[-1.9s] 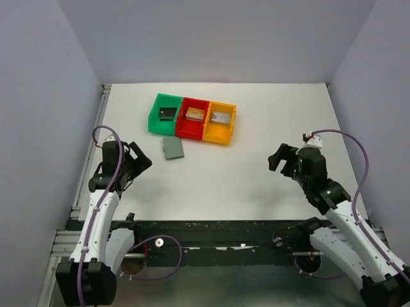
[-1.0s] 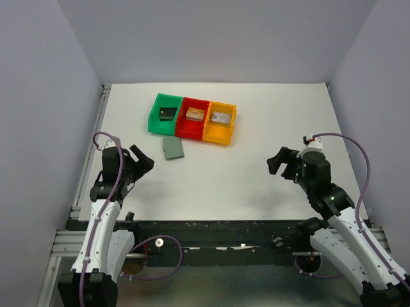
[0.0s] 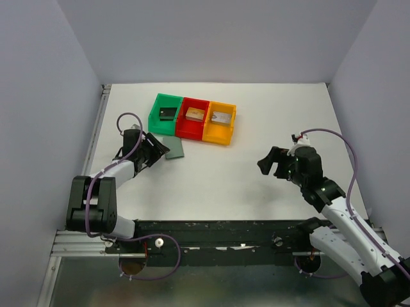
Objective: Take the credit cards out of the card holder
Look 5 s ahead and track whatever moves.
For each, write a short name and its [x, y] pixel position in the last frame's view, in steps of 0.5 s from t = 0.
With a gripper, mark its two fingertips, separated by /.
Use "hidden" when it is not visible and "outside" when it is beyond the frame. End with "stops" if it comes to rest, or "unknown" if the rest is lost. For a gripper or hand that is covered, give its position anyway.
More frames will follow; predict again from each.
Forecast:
grey-green card holder: [173, 148] [173, 148] [173, 148] [170, 149] [166, 153] [166, 160] [174, 169] [182, 169] stops
robot's left gripper: [160, 156]/[168, 149] [162, 155]/[169, 149] [164, 154]/[168, 150] [166, 151]/[166, 151] [163, 149]/[163, 149] [163, 157]/[163, 157] [177, 165]/[177, 165] [192, 165]/[192, 165] [202, 171]/[205, 171] [164, 169]/[171, 165] [172, 163]/[179, 159]
robot's right gripper: [259, 162]/[277, 164] [257, 163]/[275, 165] [257, 163]/[274, 165] [257, 164]/[275, 165] [257, 164]/[274, 165] [258, 164]/[275, 165] [258, 171]/[275, 172] [258, 176]/[274, 177] [250, 179]/[265, 181] [236, 174]/[249, 176] [222, 168]/[235, 170]

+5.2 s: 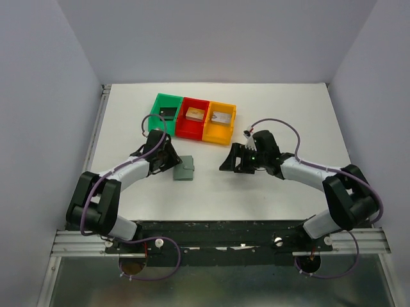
grey-green card holder: [183, 168] [194, 171] [199, 173] [202, 174] [202, 174] [202, 175] [208, 174] [212, 173] [213, 172] [211, 171] [210, 170]
robot's left gripper: [175, 164]/[181, 160] [183, 171]/[189, 167] [188, 172]/[193, 169] [192, 172]/[197, 170] [193, 172]/[198, 169] [192, 173]/[197, 170] [182, 170]/[188, 166] [185, 161]/[195, 157] [196, 154]/[199, 159] [197, 158]/[199, 165] [207, 164]/[207, 170]
robot's right gripper: [220, 168]/[233, 171] [214, 170]/[226, 173] [210, 174]/[219, 176] [207, 176]/[212, 178] [209, 178]/[210, 178] [210, 180]/[210, 180] [213, 177]/[213, 177] [219, 177]/[219, 177] [223, 181]/[223, 181] [222, 177]/[222, 177] [220, 176]/[220, 176]

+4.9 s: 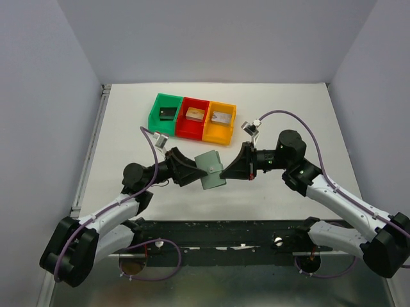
grey-green card holder: [210, 169] [209, 170] [208, 171] [208, 171] [210, 162] [215, 160] [216, 161] stops
robot's left gripper: [206, 165]/[207, 171] [207, 164]/[206, 169] [205, 164]/[204, 168] [204, 165]/[204, 166] [205, 158]/[206, 159] [213, 152]/[214, 151] [213, 154]/[214, 153] [214, 156]/[216, 155] stops
robot's right gripper: [220, 176]/[220, 176] [220, 176]/[220, 176] [220, 177]/[220, 177] [221, 178]/[221, 178] [230, 174]/[235, 167] [229, 161]/[241, 153] [227, 157]/[241, 148] [220, 162]/[232, 153] [220, 161]/[227, 156] [222, 159]/[223, 158] [223, 158]/[223, 158]

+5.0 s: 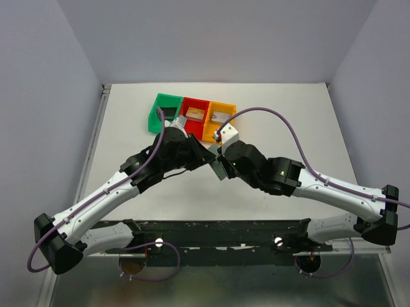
robot's left gripper: [215, 158]/[216, 157] [215, 158]/[217, 157] [216, 159]/[217, 159] [218, 160]/[220, 159] [220, 161]/[221, 161] [220, 162]/[221, 161] [220, 162]/[222, 161] [221, 162]/[222, 161] [220, 162]/[222, 162] [216, 165]/[217, 164] [203, 159]/[204, 160]
robot's right gripper: [223, 158]/[223, 158] [226, 156]/[226, 156] [231, 156]/[233, 154] [226, 163]/[233, 156] [224, 164]/[228, 159] [227, 160]/[228, 159] [229, 158]/[229, 158] [231, 157]/[231, 157] [234, 155]/[234, 155] [242, 153]/[243, 153] [234, 166]/[245, 156]

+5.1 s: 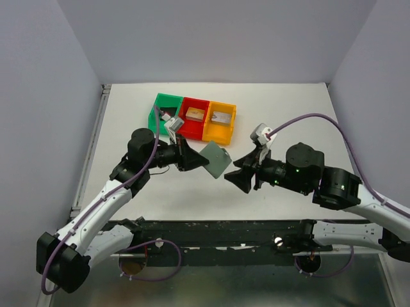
grey-green card holder: [215, 159] [216, 170] [216, 178] [216, 180] [214, 182] [212, 183] [216, 179] [229, 170] [228, 170] [226, 170] [224, 171]
robot's left gripper: [208, 160]/[209, 160] [211, 170]/[211, 172] [209, 176]/[208, 178] [208, 178]/[207, 180] [207, 179]/[206, 181] [206, 180]/[205, 181] [208, 161]/[208, 173] [198, 156]/[204, 164] [216, 160]/[220, 170] [214, 160]/[218, 165] [211, 160]/[215, 165]
robot's right gripper: [224, 174]/[232, 163] [228, 172]/[234, 163] [229, 172]/[235, 164] [228, 173]/[234, 164] [219, 177]/[223, 168] [215, 178]/[215, 177] [224, 173]/[224, 173] [235, 164]/[235, 164] [241, 164]/[241, 164] stops

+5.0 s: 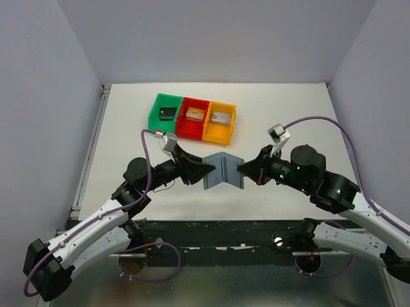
grey-green card holder: [224, 171] [219, 171] [216, 172] [215, 173] [214, 173] [215, 173] [214, 173] [211, 172] [211, 173] [212, 175] [214, 176]
robot's left gripper: [211, 160]/[215, 165] [202, 160]/[207, 170] [197, 162]/[203, 172] [196, 162]/[201, 172] [194, 160]/[201, 175] [194, 163]/[199, 174] [191, 163]/[196, 176] [198, 168]/[200, 172] [203, 167]/[206, 177] [197, 162]/[202, 180] [192, 162]/[198, 176]
robot's right gripper: [239, 166]/[239, 166] [235, 167]/[235, 167] [233, 167]/[233, 167] [232, 168]/[232, 168] [232, 168]/[232, 168] [233, 169]/[233, 169] stops

